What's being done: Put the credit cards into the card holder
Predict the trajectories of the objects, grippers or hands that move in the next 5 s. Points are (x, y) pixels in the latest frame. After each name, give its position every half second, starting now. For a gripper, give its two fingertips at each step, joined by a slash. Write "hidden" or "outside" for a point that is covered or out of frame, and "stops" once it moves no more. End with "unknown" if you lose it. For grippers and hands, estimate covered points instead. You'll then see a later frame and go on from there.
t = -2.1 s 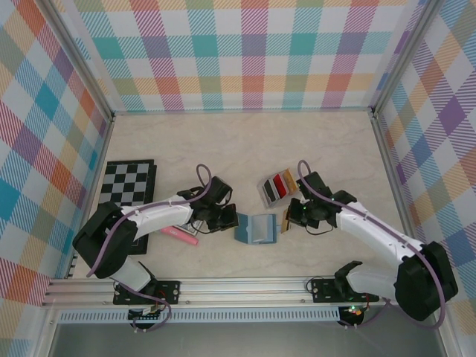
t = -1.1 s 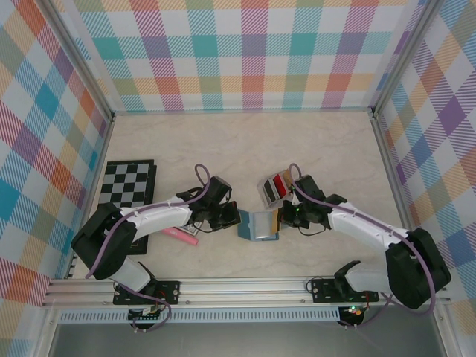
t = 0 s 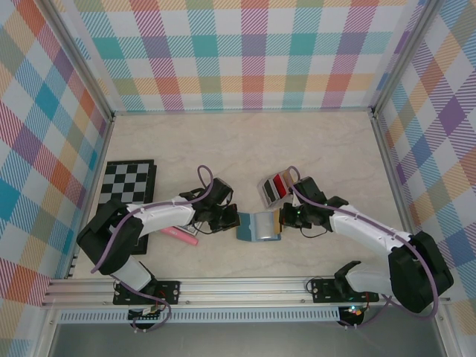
gold credit card: (278, 221) (277, 221) (260, 220) (254, 223) (255, 224) (258, 223) (258, 224) (257, 225) stops
robot's left gripper: (237, 224)/(237, 224) (237, 225)/(237, 225) (238, 226)/(238, 226) (236, 227)/(237, 227) (223, 229)/(236, 225) (231, 228)/(236, 227) stops
robot's right gripper: (280, 219)/(281, 219) (279, 219)/(279, 219) (263, 217)/(264, 217) (257, 220)/(257, 220) (257, 221)/(257, 221) (262, 219)/(263, 219) (260, 222)/(261, 222) (262, 223)/(263, 223) (258, 224)/(258, 224) stops

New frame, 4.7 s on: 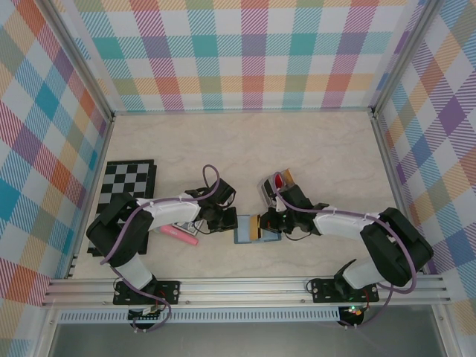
robot's left gripper: (234, 228)/(235, 228) (234, 228)/(235, 228) (237, 228)/(238, 228) (237, 228)/(238, 228) (237, 228)/(238, 228) (237, 228)/(237, 228) (236, 228)/(239, 227) (230, 216)/(239, 215) (247, 192)/(259, 188) (254, 193)/(265, 188) (257, 192)/(263, 189)
robot's right gripper: (259, 226)/(259, 226) (257, 227)/(259, 228) (259, 229)/(262, 230) (255, 228)/(261, 230) (255, 229)/(257, 230) (263, 229)/(267, 230) (269, 222)/(278, 223) (286, 186)/(305, 188) (278, 182)/(286, 182) stops

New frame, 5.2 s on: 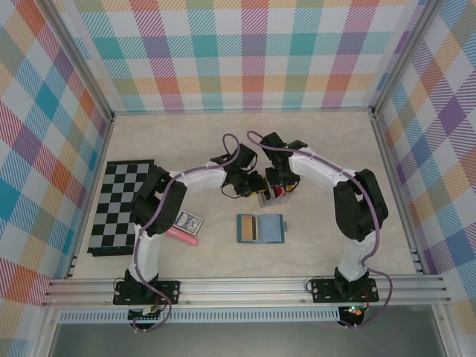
red credit card: (277, 185) (277, 186) (277, 186) (277, 186) (277, 186) (276, 182) (270, 168) (264, 162) (265, 160) stops
robot's left gripper: (257, 192)/(263, 189) (258, 191)/(263, 189) (258, 191)/(263, 189) (258, 191)/(263, 189) (258, 191)/(263, 189) (252, 188)/(264, 182) (254, 166)/(262, 153) (262, 160)/(264, 153) (263, 156)/(263, 156) stops
robot's right gripper: (276, 184)/(284, 182) (278, 182)/(284, 180) (278, 182)/(284, 180) (280, 181)/(283, 180) (280, 180)/(280, 180) (279, 178)/(279, 178) (274, 167)/(274, 167) (271, 161)/(272, 161) (269, 160)/(272, 163) (267, 160)/(270, 163) (271, 158)/(273, 161)

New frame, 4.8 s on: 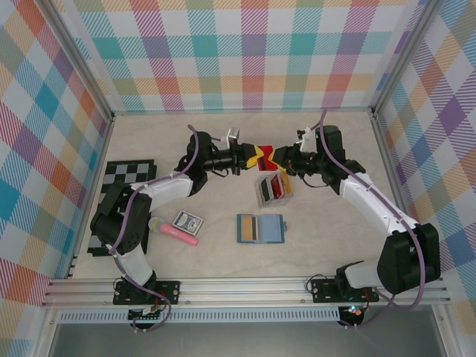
red credit card: (266, 158) (268, 159) (268, 159) (267, 165) (267, 170) (264, 173) (258, 181) (252, 191) (250, 195) (251, 202) (251, 218)
red credit card: (268, 158) (269, 159) (269, 159) (269, 165) (271, 168) (273, 167) (276, 175) (277, 184) stops
robot's left gripper: (264, 156)/(264, 154) (263, 157)/(263, 156) (263, 155)/(264, 155) (263, 164)/(263, 164) (264, 167)/(265, 166) (264, 169)/(265, 167) (259, 177)/(259, 177) (249, 188)/(249, 188) (248, 190)/(248, 190) (250, 196)/(250, 196) (252, 220)/(252, 220)
robot's right gripper: (270, 158)/(272, 161) (273, 158)/(275, 161) (279, 166)/(281, 168) (278, 161)/(285, 167) (269, 166)/(273, 170) (275, 165)/(276, 166) (283, 168)/(284, 168) (279, 181)/(280, 181) (276, 179)/(278, 179) (276, 184)/(284, 184) (275, 214)/(291, 218)

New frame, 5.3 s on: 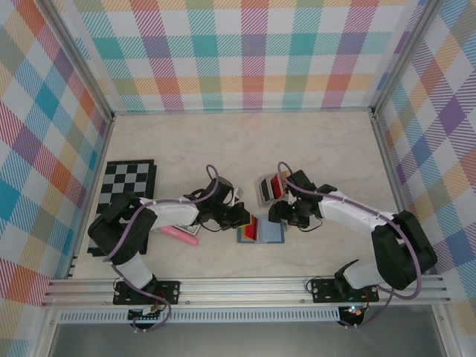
red credit card: (251, 228) (253, 227) (255, 226) (257, 226) (260, 226) (265, 227) stops
robot's left gripper: (251, 223)/(251, 223) (254, 222)/(254, 222) (254, 222)/(254, 222) (256, 222)/(256, 222) (259, 222)/(259, 222) (264, 223)/(264, 223) (263, 224)/(266, 223) (259, 225)/(264, 224) (261, 225)/(265, 224) (263, 224)/(271, 222) (263, 225)/(272, 223)
robot's right gripper: (272, 219)/(289, 223) (277, 223)/(286, 225) (280, 223)/(288, 225) stops

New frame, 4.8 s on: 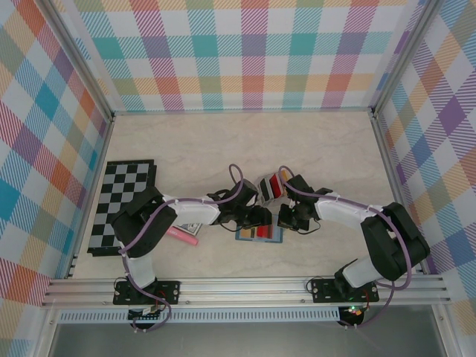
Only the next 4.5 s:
robot's left gripper: (262, 224)/(270, 223) (263, 225)/(274, 223) (260, 225)/(272, 224) (257, 226)/(268, 226) (258, 225)/(272, 226) (261, 221)/(274, 222) (263, 224)/(276, 224) (256, 221)/(274, 221) (229, 212)/(248, 208) (234, 219)/(249, 216)
robot's right gripper: (280, 225)/(282, 226) (280, 225)/(282, 226) (281, 226)/(283, 226) (281, 226)/(283, 226) (281, 226)/(283, 226) (281, 226)/(282, 226) (281, 226)/(282, 226) (281, 226)/(283, 226) (284, 224)/(291, 226) (278, 214)/(288, 217)

